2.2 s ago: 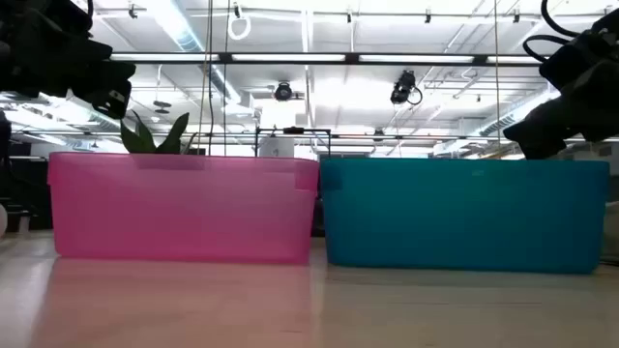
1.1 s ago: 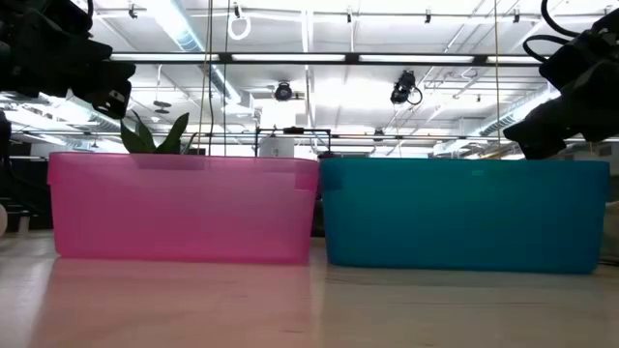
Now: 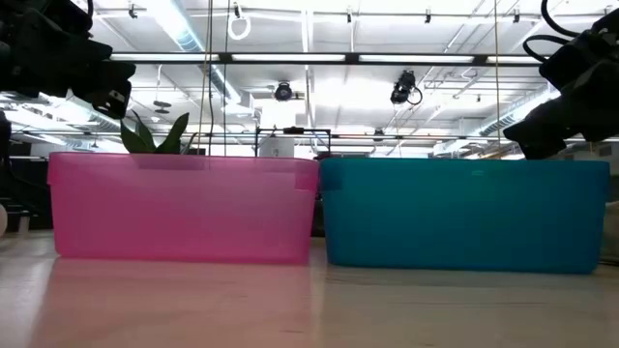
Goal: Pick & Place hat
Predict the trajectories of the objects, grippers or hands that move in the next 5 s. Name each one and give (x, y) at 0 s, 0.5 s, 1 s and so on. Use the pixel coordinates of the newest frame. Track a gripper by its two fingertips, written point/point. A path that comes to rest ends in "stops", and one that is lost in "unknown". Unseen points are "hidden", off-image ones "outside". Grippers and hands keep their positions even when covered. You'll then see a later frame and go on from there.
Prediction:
robot's right gripper: (530, 117)/(505, 135) (529, 117)/(505, 135) (529, 117)/(505, 135) (529, 117)/(505, 135) (529, 117)/(505, 135) (519, 18)/(493, 45) outside outside outside outside outside

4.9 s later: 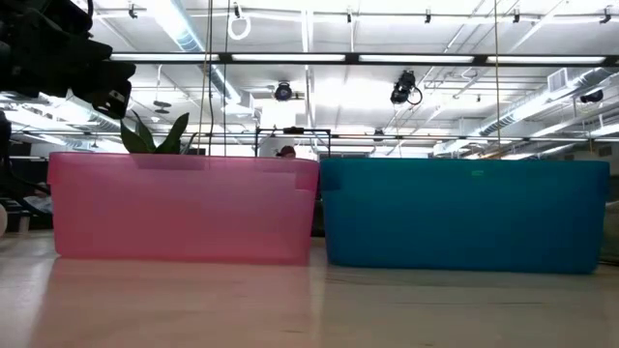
robot's right gripper: outside outside outside (409, 27)/(425, 35) (402, 80)/(419, 85) (420, 154)/(438, 155) (432, 194)/(452, 194) (446, 217)/(461, 217) (464, 210)/(465, 210) (449, 140)/(449, 140) (412, 70)/(412, 70)

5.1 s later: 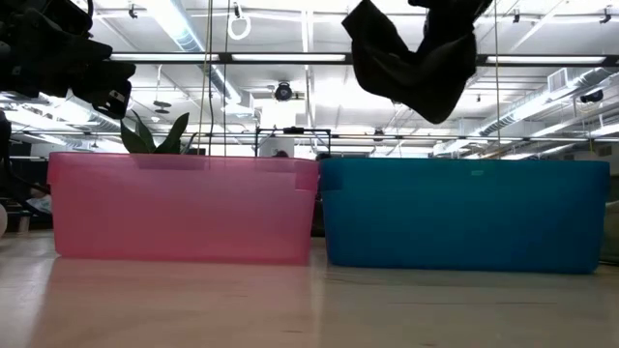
black sock: (411, 68) (420, 88) (424, 138) (427, 187) (433, 205) hidden hidden hidden hidden hidden hidden
robot's right gripper: (411, 68)/(411, 68) (409, 88)/(409, 88) (409, 136)/(409, 136) (406, 185)/(406, 185) (412, 196)/(411, 196) (415, 197)/(413, 197) (433, 188)/(420, 190) (405, 126)/(392, 137) (346, 109)/(351, 119) (314, 150)/(327, 153) (319, 200)/(332, 198)

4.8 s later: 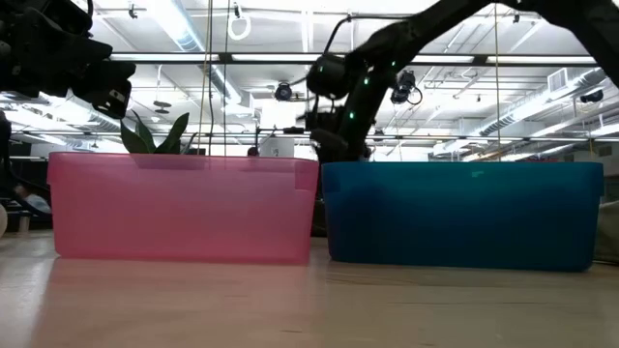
black sock: hidden hidden hidden hidden (355, 106) (408, 115) (435, 154) (434, 177) (434, 194) (437, 189) (437, 189)
robot's right gripper: (318, 187)/(332, 186) (323, 211)/(335, 208) (325, 208)/(326, 208) (338, 144)/(338, 144) (371, 102)/(371, 102) (413, 109)/(413, 109) (430, 146)/(430, 146) (436, 209)/(436, 209) (437, 211)/(439, 212) (453, 122)/(456, 149) (575, 22)/(556, 77)

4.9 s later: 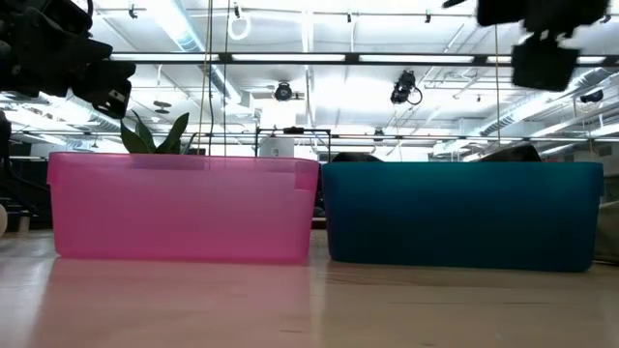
brown hat: (613, 230) (613, 230) (614, 231) (616, 234) (616, 235) (617, 236) (617, 232) hidden hidden (469, 0) hidden
robot's left gripper: (132, 66)/(109, 50) (132, 66)/(109, 50) (132, 66)/(109, 50) (132, 66)/(109, 50) (132, 66)/(109, 50) (132, 66)/(109, 50) (132, 67)/(109, 50) (132, 67)/(109, 50) (132, 67)/(109, 50) (145, 67)/(127, 52) outside
robot's right gripper: (527, 36)/(519, 86) outside outside outside outside outside outside outside outside outside outside

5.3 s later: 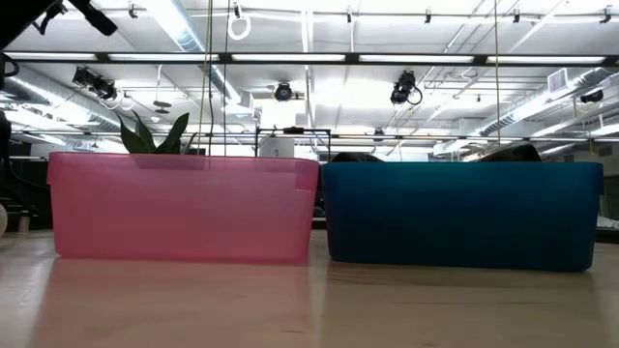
brown hat: hidden (334, 0) (345, 8) (342, 15) (339, 13) (343, 8) (346, 3) (343, 0) (329, 2) (295, 11) (260, 20)

